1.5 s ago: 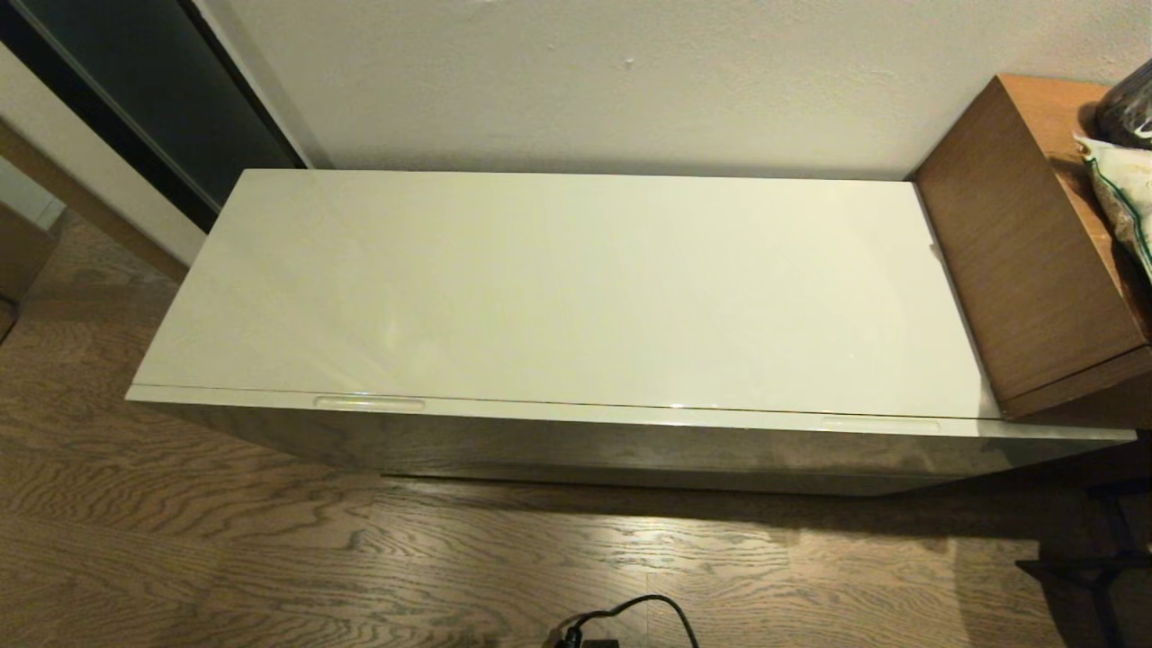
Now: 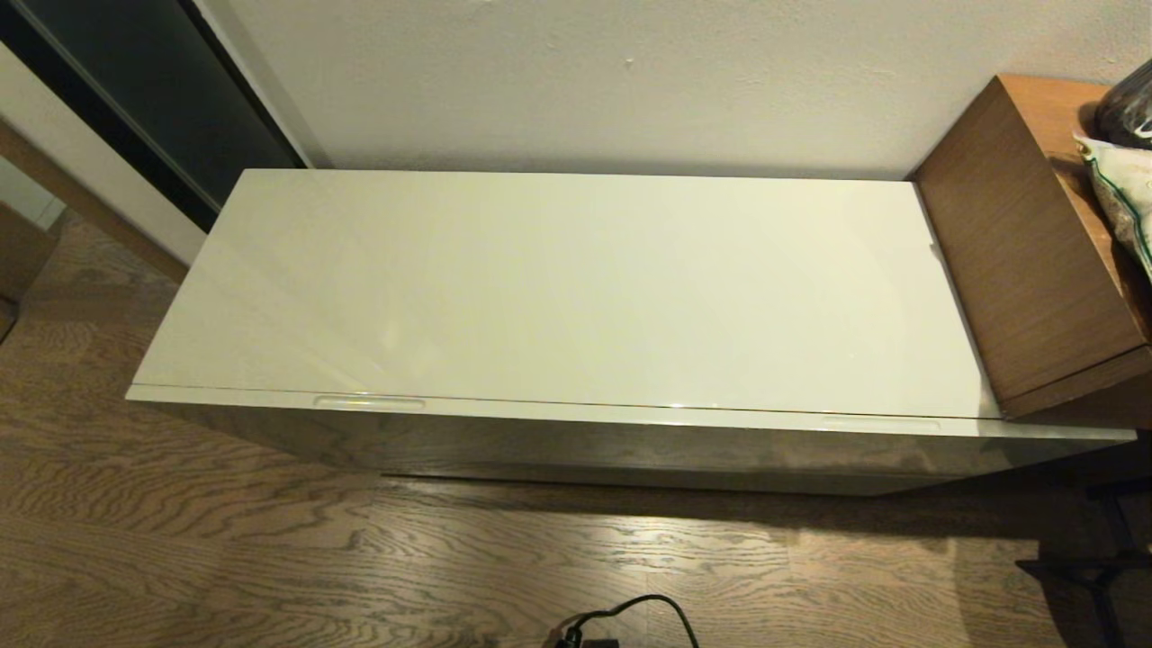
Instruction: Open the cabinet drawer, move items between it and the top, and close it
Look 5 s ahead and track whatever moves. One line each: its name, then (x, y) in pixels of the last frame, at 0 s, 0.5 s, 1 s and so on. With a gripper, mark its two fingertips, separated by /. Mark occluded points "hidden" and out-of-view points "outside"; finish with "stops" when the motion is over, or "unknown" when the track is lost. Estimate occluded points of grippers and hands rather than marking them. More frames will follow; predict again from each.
white cabinet drawer: (630, 437) (630, 437) (630, 437) (630, 437) (630, 437) (630, 437) (630, 448) (626, 473) (622, 507) (619, 529) (619, 533)
white and blue tissue pack: hidden hidden hidden hidden hidden hidden hidden (403, 428) (400, 459) (396, 490) (394, 497)
wrapped white slippers: hidden hidden hidden hidden hidden hidden hidden (666, 425) (663, 459) (661, 492) (662, 497)
robot's left gripper: outside outside (208, 388)/(212, 388) (300, 396)/(304, 395) (353, 387)/(356, 387) (365, 394)/(368, 394) (360, 439)/(363, 439) (312, 559)/(316, 559) (306, 562)/(310, 561) (352, 523)/(355, 522) (309, 641)/(313, 640)

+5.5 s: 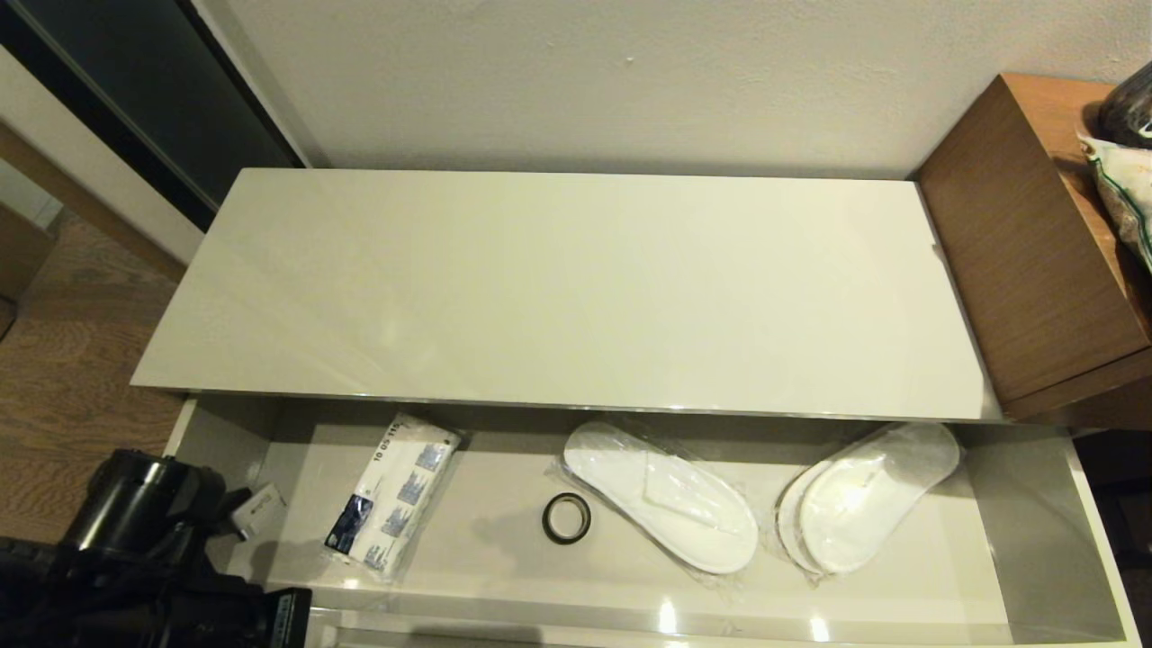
white and blue tissue pack: (394, 497) (389, 518) (383, 540) stops
wrapped white slippers: (662, 497) (663, 519) (664, 542) stops
robot's left gripper: (319, 628)/(322, 628) (344, 624)/(347, 624) outside outside outside outside (303, 533)/(306, 534) (311, 504)/(313, 507) (348, 514)/(371, 542) (340, 499)/(384, 537) (324, 473)/(381, 519)

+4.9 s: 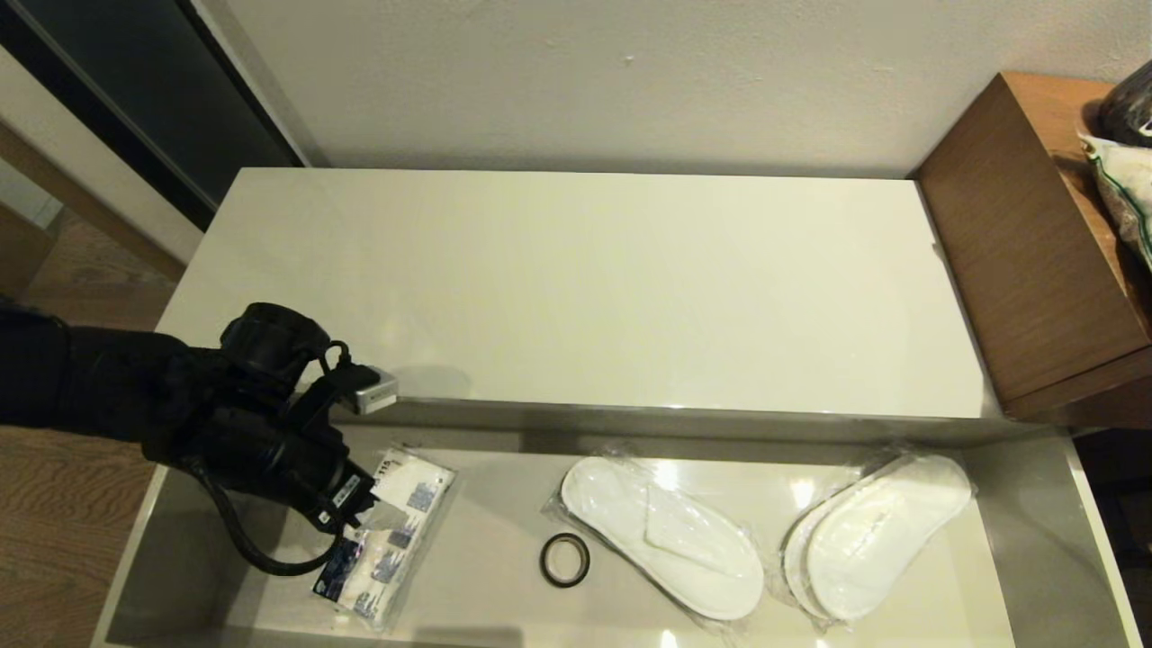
white and blue tissue pack: (385, 536) (385, 536) (385, 536) (385, 536) (386, 537) (387, 538) (388, 533) (368, 545) (371, 487) (391, 390) (411, 294)
robot's left gripper: (338, 470)/(390, 514) (295, 525)/(358, 579) (331, 518)/(400, 559) (354, 528)/(422, 565) (362, 513)/(427, 547) (367, 521)/(419, 547) (389, 516)/(400, 522) (359, 531)/(371, 538) (327, 543)/(340, 552) (354, 363)/(368, 371) (409, 251)/(422, 256)

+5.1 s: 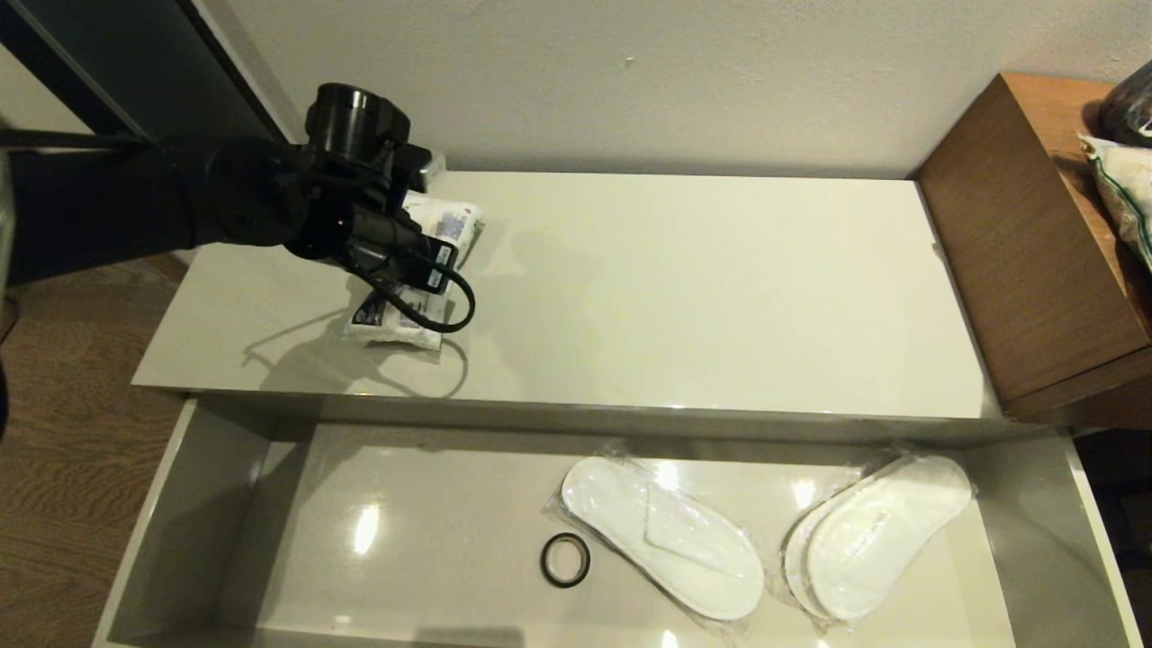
robot's left gripper: (419, 259)/(432, 264) (407, 250)/(456, 267) (371, 206)/(445, 233) (405, 274)/(482, 319) (495, 392)/(510, 407) (560, 478)/(563, 481) (587, 514)/(591, 516) (587, 603)/(592, 605) (595, 622)/(599, 623) (603, 599)/(607, 600) (624, 560)/(627, 562)

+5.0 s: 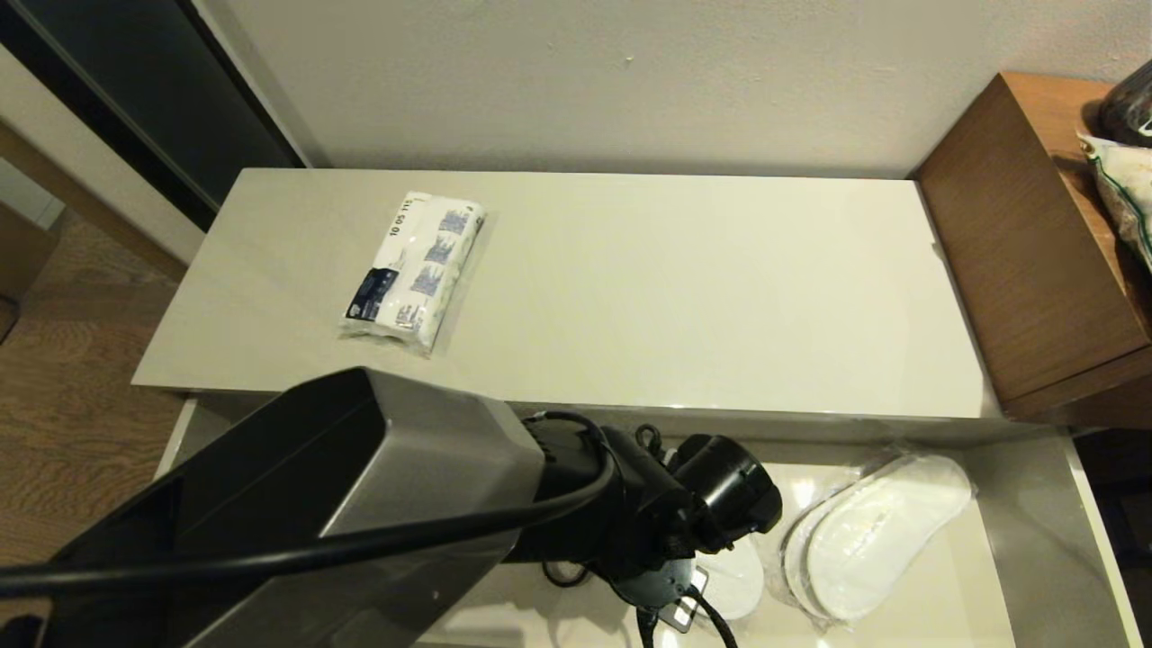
wrapped white slippers: (664, 538) (664, 538) (664, 538) (664, 538) (664, 538) (664, 538) (664, 538) (664, 538) (664, 538) (666, 528) (669, 515)
robot's left gripper: (624, 560)/(627, 562) (623, 554)/(626, 557) (593, 535)/(595, 538) (637, 478)/(638, 481) (646, 487)/(646, 491) (639, 486)/(638, 490) (653, 480)/(651, 491) (662, 448)/(648, 500) (656, 449)/(628, 511) (664, 404)/(640, 468) (672, 404)/(645, 477)

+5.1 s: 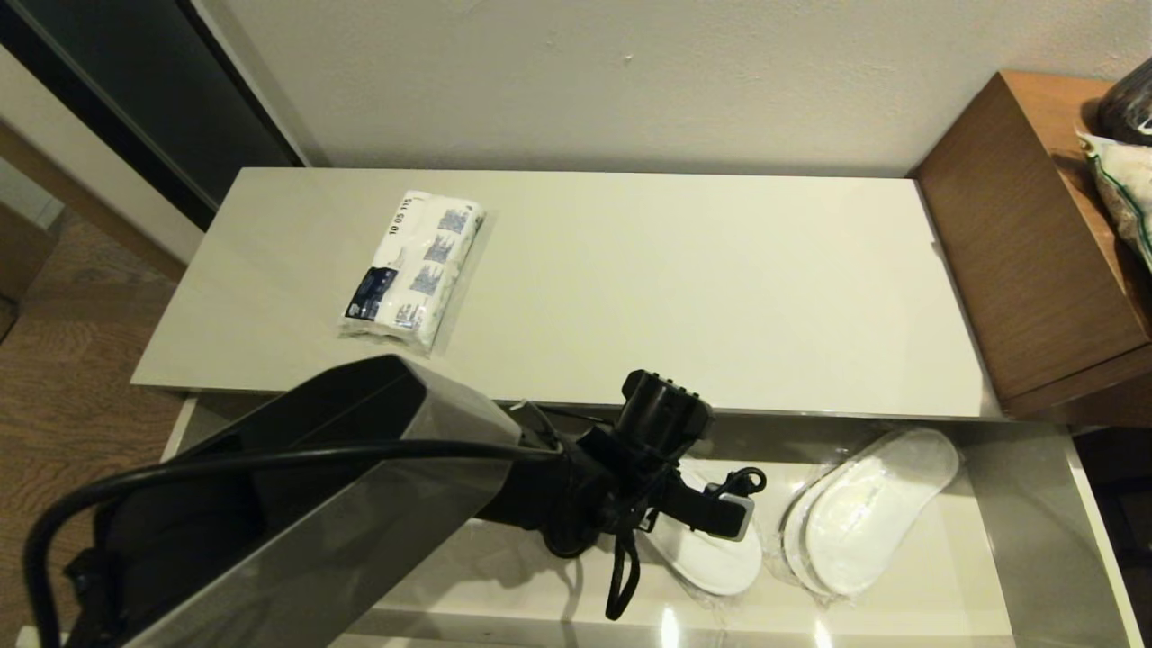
wrapped white slippers: (670, 511) (670, 509) (670, 509) (670, 520) (670, 530) (670, 535) stops
robot's left gripper: (670, 409)/(641, 484) (666, 468)/(631, 555) (678, 515)/(643, 617) (683, 533)/(659, 640) (699, 569)/outside (690, 559)/outside (675, 547)/(670, 642) (662, 515)/(675, 603) (643, 523)/(646, 610) (643, 528)/(646, 601) (657, 540)/(657, 544)

